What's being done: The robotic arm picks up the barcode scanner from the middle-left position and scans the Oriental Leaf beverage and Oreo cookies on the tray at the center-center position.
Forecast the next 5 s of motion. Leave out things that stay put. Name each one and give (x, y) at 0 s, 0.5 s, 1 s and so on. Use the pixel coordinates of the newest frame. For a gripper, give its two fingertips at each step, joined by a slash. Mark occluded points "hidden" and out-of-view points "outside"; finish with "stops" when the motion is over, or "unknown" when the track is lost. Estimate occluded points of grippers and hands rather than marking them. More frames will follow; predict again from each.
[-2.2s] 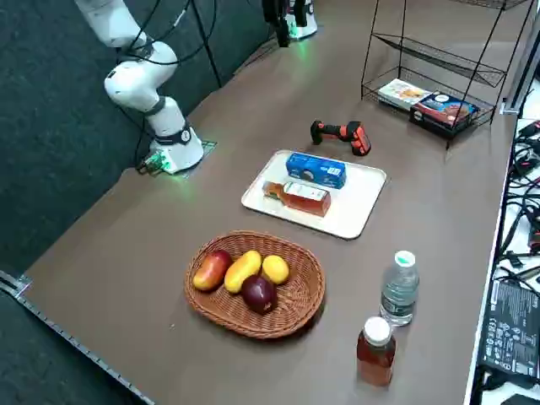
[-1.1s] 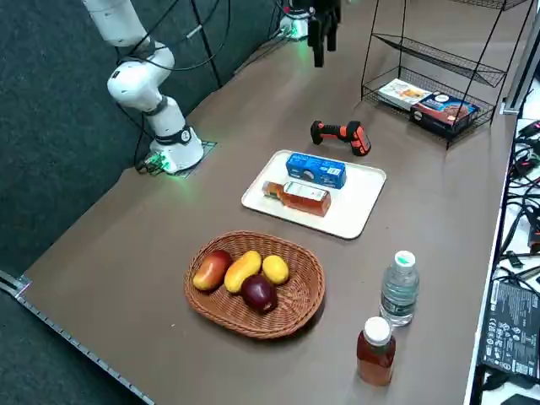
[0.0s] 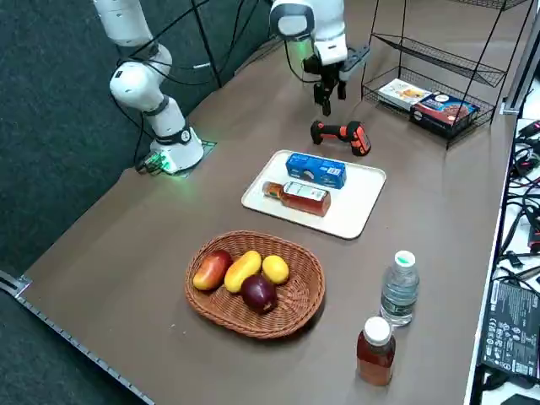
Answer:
orange and black barcode scanner: (342, 137) (342, 137) (342, 137) (342, 137) (342, 137) (342, 137) (342, 137) (342, 137) (343, 137) (340, 126) (336, 116)
gripper: (327, 114)/(342, 98) (321, 127)/(337, 112) (322, 130)/(337, 114) (323, 134)/(338, 118) (325, 136)/(339, 121) (326, 138)/(341, 123) (327, 140)/(341, 125) (328, 142)/(341, 127) (333, 142)/(339, 134) (337, 135)/(344, 128) (324, 121)/(331, 114)

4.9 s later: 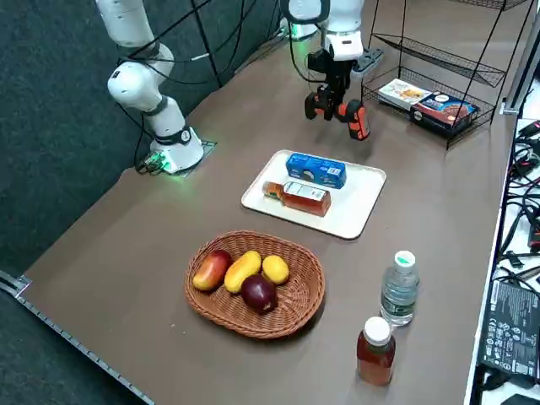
orange and black barcode scanner: (338, 114) (325, 128) (320, 135) (316, 140) (313, 142) (310, 144) (306, 149) (300, 159) (297, 165) (297, 169) (301, 165)
gripper: (327, 119)/(334, 113) (314, 134)/(321, 127) (311, 140)/(317, 132) (308, 145)/(314, 137) (309, 147)/(315, 139) (308, 148)/(313, 140) (296, 155)/(302, 146) (290, 163)/(297, 153) (288, 172)/(295, 161) stops

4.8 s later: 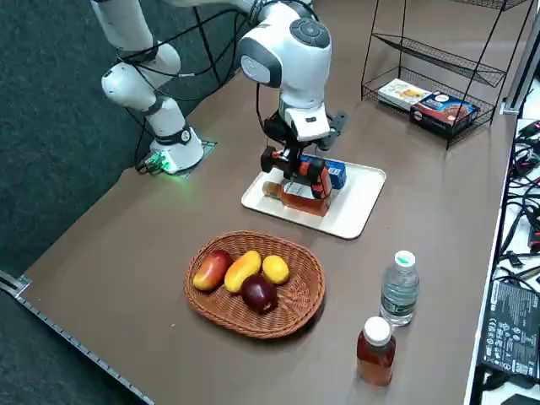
orange and black barcode scanner: (297, 170) (308, 154) (319, 138) (330, 119) (336, 114) (341, 118) (346, 121) (346, 124) (344, 128) stops
gripper: (288, 175)/(295, 165) (291, 173)/(297, 163) (309, 148)/(314, 138) (321, 123)/(326, 113) (331, 113)/(337, 105) (334, 115)/(340, 107) (339, 125)/(345, 118) (337, 133)/(342, 125) (335, 138)/(340, 130) stops

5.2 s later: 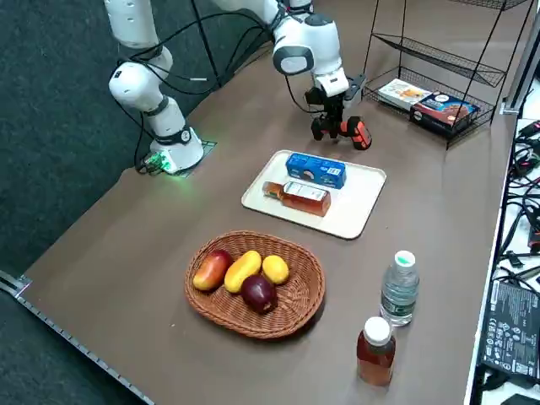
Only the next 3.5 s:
gripper: (334, 136)/(339, 129) (333, 136)/(343, 120) (338, 110)/(350, 94) (336, 93)/(350, 77) (323, 79)/(334, 62) (308, 60)/(320, 42) (293, 54)/(307, 35) (285, 47)/(302, 29)

